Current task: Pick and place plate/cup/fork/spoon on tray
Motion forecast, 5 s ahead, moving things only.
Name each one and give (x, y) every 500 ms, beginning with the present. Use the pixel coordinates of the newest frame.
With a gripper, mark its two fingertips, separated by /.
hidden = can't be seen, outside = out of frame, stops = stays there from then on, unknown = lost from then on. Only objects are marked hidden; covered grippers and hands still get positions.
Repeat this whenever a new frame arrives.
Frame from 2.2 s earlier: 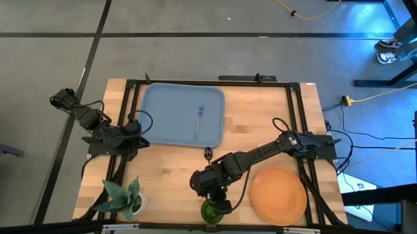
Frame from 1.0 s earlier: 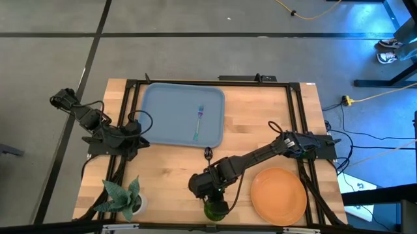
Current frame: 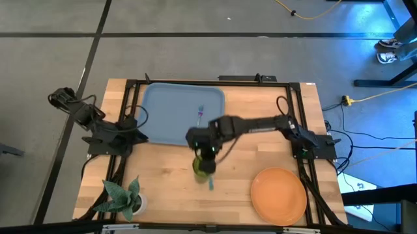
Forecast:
green cup: (202, 170) (192, 145) (183, 121) (184, 113) (207, 106) (216, 95) (216, 94) (215, 94) hidden hidden (214, 94)
robot's left gripper: (149, 138)/(149, 141) (147, 128)/(148, 130) (148, 119)/(149, 121) stops
robot's right gripper: (204, 158)/(204, 158) (189, 117)/(189, 117) (186, 102)/(186, 102) (185, 104)/(186, 104) (213, 98)/(213, 98) (220, 82)/(220, 82) (219, 85)/(219, 85) (217, 85)/(218, 83) (216, 81)/(217, 79) (215, 113)/(215, 113) (213, 133)/(213, 133)

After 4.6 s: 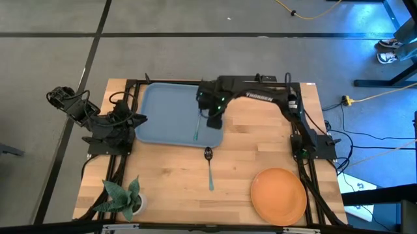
robot's left gripper: (147, 117)/(148, 119) (147, 117)/(148, 119) (147, 119)/(148, 122) (147, 125)/(148, 127) (147, 127)/(147, 129) stops
robot's right gripper: (212, 118)/(212, 118) (215, 136)/(215, 136) (216, 158)/(216, 158) (205, 164)/(208, 163) (205, 167)/(208, 166) (192, 165)/(195, 163) (197, 164)/(200, 163) (209, 165)/(213, 164) stops

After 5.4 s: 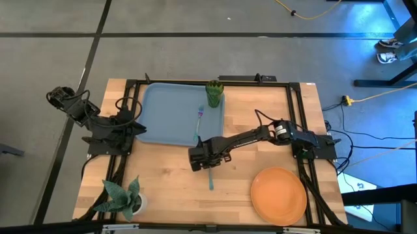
green cup: (214, 94) (214, 94) (214, 94) (214, 94) (215, 94) (215, 94) (215, 94) (216, 94) (216, 94) (217, 95) (223, 100)
spoon with teal handle: (210, 168) (211, 167) (208, 158) (207, 133) (206, 121) (208, 124) hidden hidden hidden hidden hidden
blue tray: (180, 115) (180, 115) (180, 115) (180, 115) (180, 115) (180, 115) (180, 115) (180, 115) (181, 115) (183, 117) (189, 123)
fork with teal handle: (199, 123) (199, 123) (199, 123) (199, 123) (199, 123) (199, 123) (199, 123) (199, 123) (199, 123) (201, 125) (208, 130)
robot's left gripper: (147, 129)/(147, 131) (147, 129)/(147, 131) (147, 130)/(147, 132) (147, 130)/(147, 132) (146, 131)/(146, 134) (146, 131)/(146, 134) (146, 132)/(146, 134) (146, 131)/(146, 133) (154, 129)/(155, 131) (156, 124)/(157, 126) (157, 123)/(158, 125)
robot's right gripper: (207, 165)/(210, 165) (209, 165)/(209, 164) (206, 155)/(207, 155) (207, 130)/(207, 130) (206, 119)/(206, 119) (208, 124)/(208, 124) (204, 122)/(206, 122) (211, 127)/(213, 127) (216, 137)/(217, 136) (218, 143)/(218, 143) (232, 152)/(233, 152)

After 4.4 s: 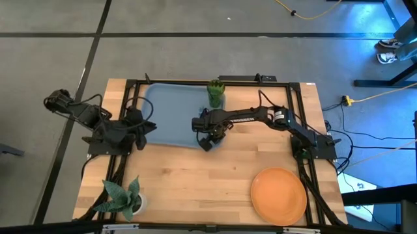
green cup: (216, 94) (222, 99) (227, 103) stops
blue tray: (182, 116) (188, 122) (192, 127) stops
fork with teal handle: (199, 124) (206, 129) (212, 134) stops
robot's left gripper: (156, 125)/(157, 127) (157, 123)/(158, 125) (157, 123)/(158, 125) (166, 105)/(167, 107) (197, 86)/(198, 88) (212, 94)/(212, 96) (213, 94)/(212, 96) (222, 101)/(221, 103) (226, 105)/(225, 107) (229, 104)/(228, 105) (229, 104)/(228, 105)
robot's right gripper: (217, 141)/(217, 141) (229, 151)/(229, 151) (233, 150)/(233, 150) (240, 136)/(240, 136) (251, 126)/(251, 125) (256, 120)/(256, 120) stops

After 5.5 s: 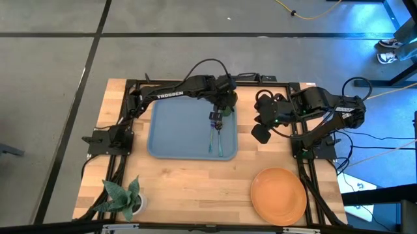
green cup: (227, 103) (227, 102) (224, 97) (209, 92) (185, 91) (173, 94) (170, 98) (166, 102) stops
robot's left gripper: (227, 104)/(227, 106) (227, 104)/(227, 106) (227, 104)/(226, 105) (212, 102)/(212, 102) (190, 92)/(190, 92) (171, 99)/(171, 99) (169, 104)/(169, 104) (167, 105)/(168, 107) (166, 99)/(167, 101) (159, 103)/(159, 104) (161, 111)/(161, 112)
robot's right gripper: (255, 120)/(255, 120) (255, 120)/(255, 120) (255, 120)/(255, 120) (255, 120)/(255, 120) (255, 120)/(255, 120) (254, 120)/(254, 120) (251, 120)/(251, 120) (251, 120)/(251, 120) (251, 120)/(251, 120) (251, 126)/(252, 125) (264, 154)/(264, 153)

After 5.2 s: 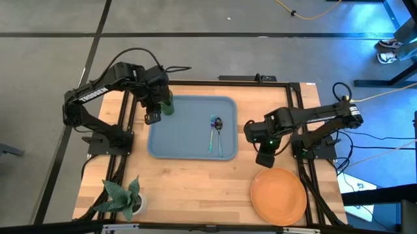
orange plate: (279, 196) (279, 196) (279, 196) (279, 196) (279, 196) (279, 196) (274, 198) (263, 203) (237, 189) (199, 154) (187, 138)
robot's left gripper: (161, 112)/(161, 113) (161, 112)/(161, 113) (161, 112)/(161, 113) (161, 111)/(162, 113) (161, 111)/(162, 112) (162, 111)/(162, 112) (162, 112)/(162, 113) (163, 126)/(162, 127) (162, 128)/(161, 129) (159, 129)/(158, 130) (158, 128)/(157, 129)
robot's right gripper: (264, 156)/(265, 154) (266, 161)/(266, 158) (265, 168)/(264, 164) (265, 171)/(264, 167) (265, 172)/(263, 168) (262, 175)/(260, 171) (261, 176)/(261, 175) (255, 176)/(254, 176) (238, 163)/(238, 163) (208, 131)/(208, 131) (197, 117)/(197, 117)

